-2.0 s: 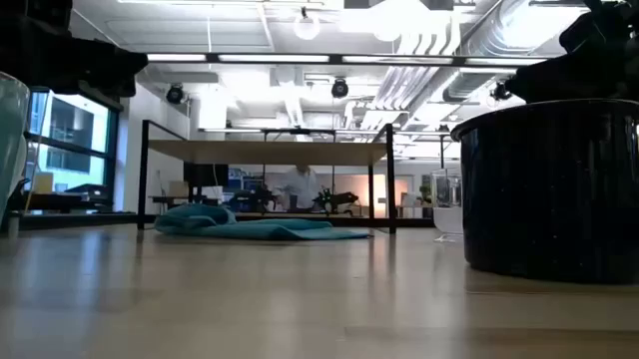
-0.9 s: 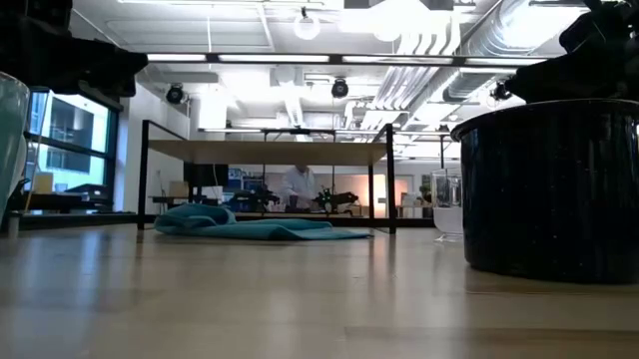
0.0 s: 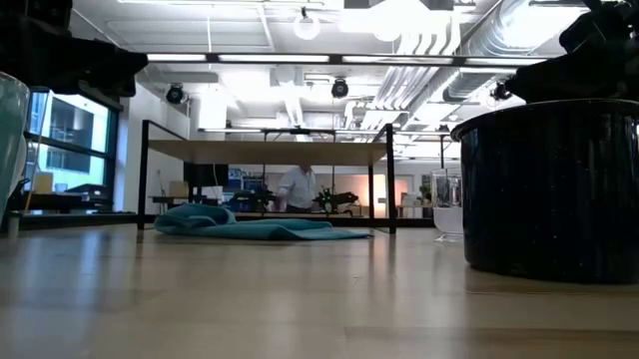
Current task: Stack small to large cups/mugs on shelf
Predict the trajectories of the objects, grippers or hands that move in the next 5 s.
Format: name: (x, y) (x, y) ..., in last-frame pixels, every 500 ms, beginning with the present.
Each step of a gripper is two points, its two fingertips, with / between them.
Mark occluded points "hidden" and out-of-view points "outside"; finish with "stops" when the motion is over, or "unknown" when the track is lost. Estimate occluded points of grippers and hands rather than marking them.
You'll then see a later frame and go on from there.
robot's left gripper: (147, 63)/(120, 57) (147, 63)/(120, 57) (147, 63)/(120, 57) (147, 63)/(120, 57) (148, 63)/(121, 52) (151, 63)/(127, 53) (160, 52)/(142, 37) (153, 18)/outside (155, 21)/outside (139, 30)/outside (138, 63)/(121, 24)

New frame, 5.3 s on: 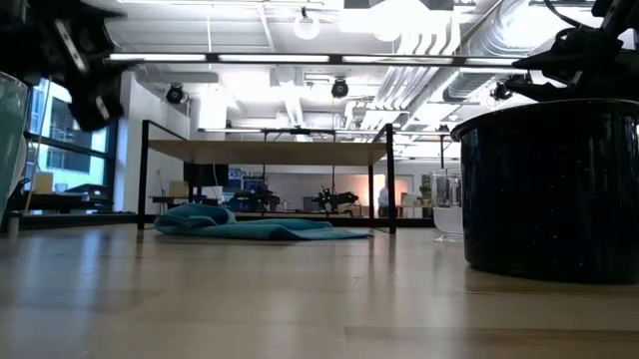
green mug with white handle: (10, 145) (10, 145) (10, 145) (10, 145) (10, 145) (10, 145) (10, 145) (11, 144) (12, 144) (19, 144) (45, 147)
robot's left gripper: (143, 56)/(127, 18) outside outside outside outside outside (24, 93)/outside (32, 130)/outside (46, 145)/outside (37, 147)/(0, 148) (28, 147)/(8, 146)

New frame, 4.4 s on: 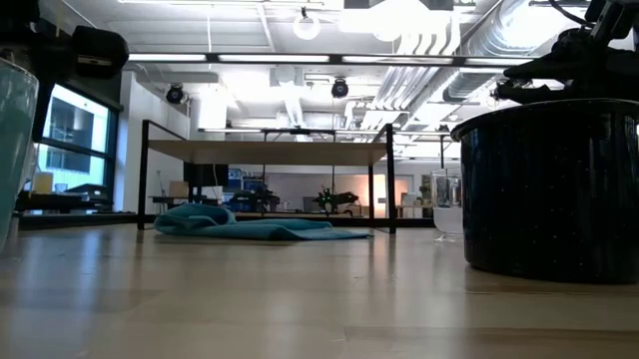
green mug with white handle: (14, 144) (40, 146) (65, 149) (87, 151) (90, 151) (96, 151) (95, 154) (90, 149) (122, 147) (142, 157) (149, 160)
robot's left gripper: (42, 146)/outside (26, 147)/(11, 147) (38, 145)/(29, 144) (55, 142)/(49, 141) (60, 143)/(54, 142) (65, 156)/(60, 156) (82, 155)/(78, 155) (89, 153)/(89, 153) (104, 143)/(104, 143) (106, 147)/(106, 147) (106, 136)/(106, 136)

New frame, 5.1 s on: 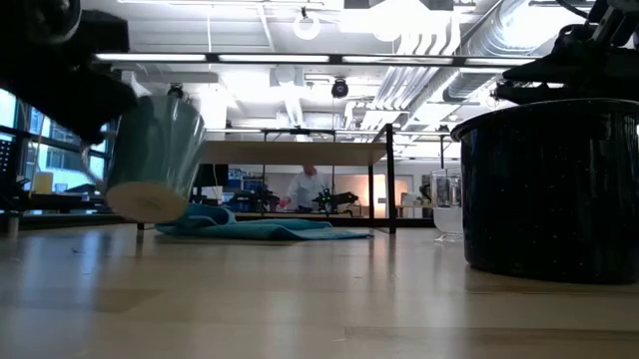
green mug with white handle: (150, 160) (146, 169) (147, 172) (146, 170) (143, 168) (139, 167) (138, 167) (146, 171) (153, 175) (166, 175) (180, 175)
robot's left gripper: (100, 142)/(101, 142) (95, 147)/(96, 147) (99, 148)/(102, 151) (88, 150)/(91, 153) (85, 162)/(88, 165) (86, 151)/(88, 155) (86, 149)/(91, 158) (79, 148)/(88, 163) (95, 168)/(105, 179) (102, 139)/(105, 154) (126, 101)/(124, 118)

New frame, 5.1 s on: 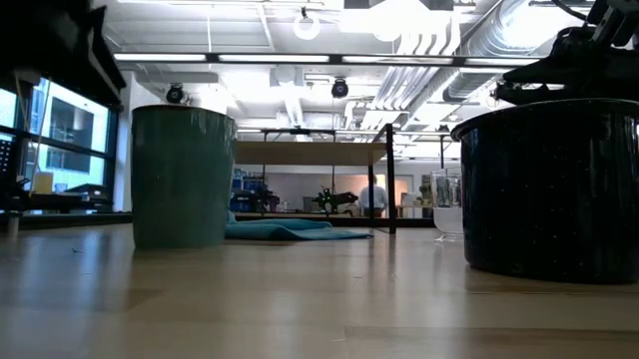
green mug with white handle: (183, 176) (183, 176) (183, 176) (183, 176) (183, 176) (183, 176) (183, 176) (185, 175) (187, 175) (189, 175) (202, 175)
robot's left gripper: (128, 90)/(125, 105) (152, 9)/outside outside (221, 37)/(207, 30) (206, 82)/(183, 75) (190, 126)/(163, 122) (190, 156)/(163, 155) (190, 156)/(165, 154) (189, 156)/(165, 153) (191, 156)/(165, 154) (195, 171)/(175, 169)

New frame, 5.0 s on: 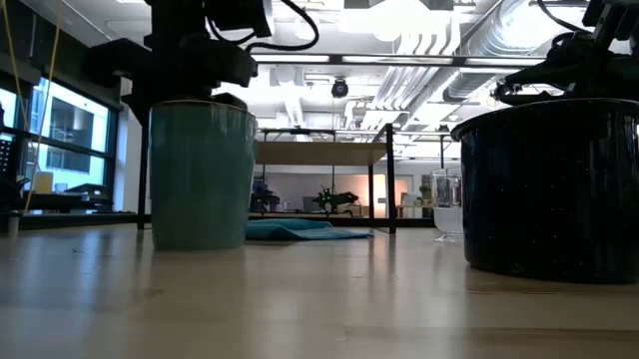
robot's left gripper: (195, 171)/(175, 169) (169, 169)/(149, 166) (130, 159)/(114, 155) (125, 135)/(108, 126) (94, 154)/(76, 153) (195, 110)/(183, 109) (249, 72)/(236, 69) (273, 98)/(260, 96) (271, 119)/(257, 117) (265, 136)/(250, 134) (256, 146)/(255, 146)

